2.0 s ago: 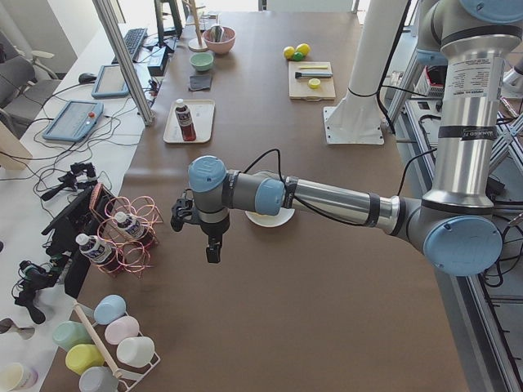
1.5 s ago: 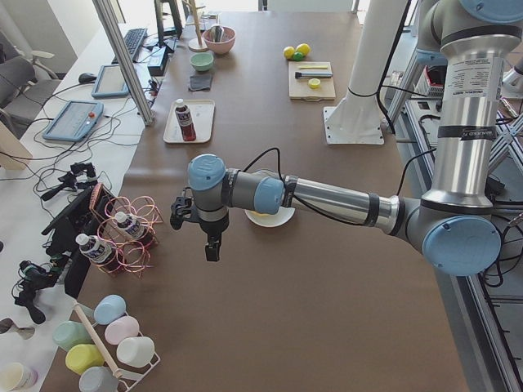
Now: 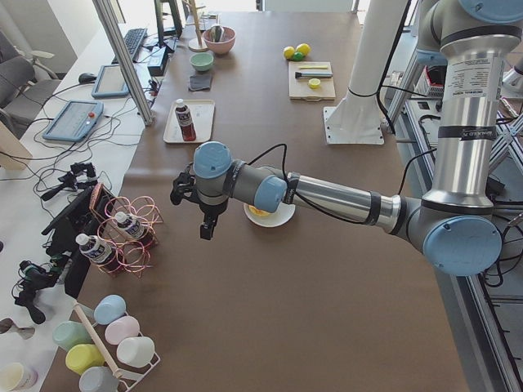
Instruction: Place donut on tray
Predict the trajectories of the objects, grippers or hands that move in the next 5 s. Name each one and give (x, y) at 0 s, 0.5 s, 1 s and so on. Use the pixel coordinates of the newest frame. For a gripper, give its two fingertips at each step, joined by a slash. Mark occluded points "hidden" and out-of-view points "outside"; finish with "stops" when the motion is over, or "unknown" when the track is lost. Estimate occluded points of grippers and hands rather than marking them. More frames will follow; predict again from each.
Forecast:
white round plate: (270, 209) (270, 207) (270, 204) (270, 202) (270, 202) (270, 202) (269, 196) (267, 190) (266, 162) (265, 129) (267, 106)
yellow twisted donut: (261, 208) (261, 206) (262, 203) (262, 201) hidden hidden hidden hidden hidden hidden (259, 108)
robot's left gripper: (210, 235)/(219, 210) (226, 218)/(234, 196) (236, 223)/(243, 202) (243, 241)/(250, 219) (251, 238)/(257, 219) (259, 236)/(262, 225) (262, 223)/(263, 222) (260, 216)/(261, 215) (243, 179)/(243, 178) (250, 140)/(250, 140) (269, 118)/(269, 118)
robot's right gripper: (256, 11)/(255, 5) (250, 13)/(250, 6) (250, 19)/(250, 13) (249, 37)/(250, 32) (249, 45)/(250, 40) (249, 46)/(251, 41) (249, 46)/(251, 41) (249, 46)/(250, 42) (248, 52)/(249, 48) (250, 54)/(250, 50) (251, 58)/(252, 54)

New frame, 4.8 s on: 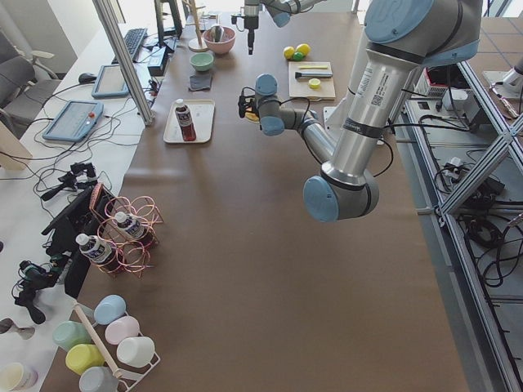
white round plate: (264, 112) (270, 99) (272, 90) (268, 86) (265, 82) (265, 82) (264, 82) (263, 81) (261, 80) (247, 82) (233, 85)
yellow twisted donut: (257, 114) (263, 101) (265, 92) (262, 87) (260, 84) (259, 84) (259, 84) (258, 82) (256, 81) (242, 83) (228, 86)
robot's left gripper: (261, 127)/(261, 126) (275, 109)/(275, 108) (273, 103)/(273, 103) (270, 97)/(270, 97) (268, 96)/(268, 96) (268, 96)/(268, 96) (267, 95)/(267, 95) (267, 93)/(267, 93) (268, 93)/(268, 92) (269, 97)/(268, 86) (270, 107)/(269, 90)
robot's right gripper: (250, 57)/(251, 52) (253, 61)/(254, 57) (260, 66)/(261, 62) (266, 72)/(266, 70) (267, 73)/(268, 70) (268, 74)/(269, 72) (268, 73)/(268, 72) (267, 72)/(267, 72) (266, 71)/(266, 71) (263, 68)/(263, 68) (249, 72)/(250, 72)

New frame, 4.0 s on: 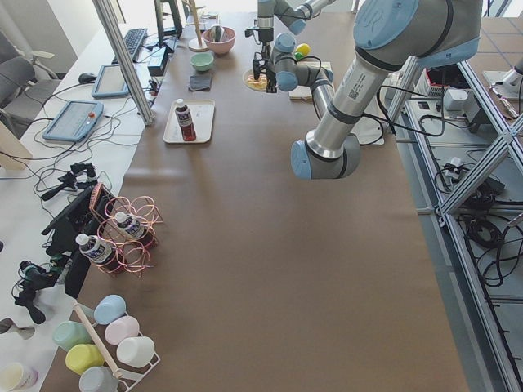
white round plate: (261, 80) (248, 82) (234, 85) (220, 87) (199, 93) (197, 99) (196, 104) (195, 109) stops
yellow twisted donut: (257, 81) (243, 83) (229, 86) (214, 89) (192, 96) (191, 100) (189, 105) (188, 110) stops
robot's left gripper: (268, 93)/(268, 92) (269, 97)/(268, 86) (270, 106)/(269, 89) (262, 121)/(261, 103) (251, 139)/(252, 120) (245, 149)/(248, 130) (224, 183)/(231, 162) (203, 237)/(215, 213) (201, 258)/(213, 231) (203, 266)/(215, 238) (210, 281)/(220, 251)
robot's right gripper: (266, 71)/(266, 71) (263, 68)/(263, 68) (250, 71)/(251, 71) (229, 80)/(229, 79) (210, 84)/(211, 84) (201, 90)/(202, 90) (203, 95)/(203, 95) (204, 98)/(204, 98) (201, 99)/(204, 96) (195, 78)/(201, 71) (209, 36)/(212, 28)

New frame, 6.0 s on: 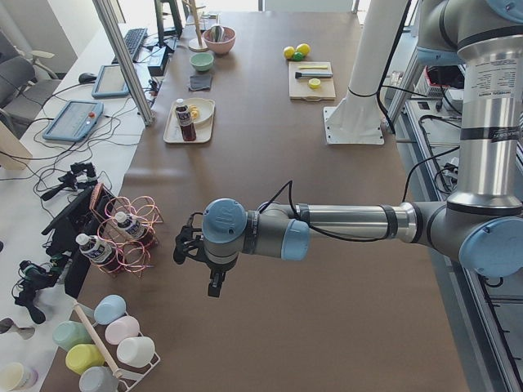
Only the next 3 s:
robot's left gripper: (216, 288)/(223, 257) (227, 299)/(233, 267) (235, 317)/(242, 285) (237, 310)/(242, 279) (241, 300)/(244, 269) stops

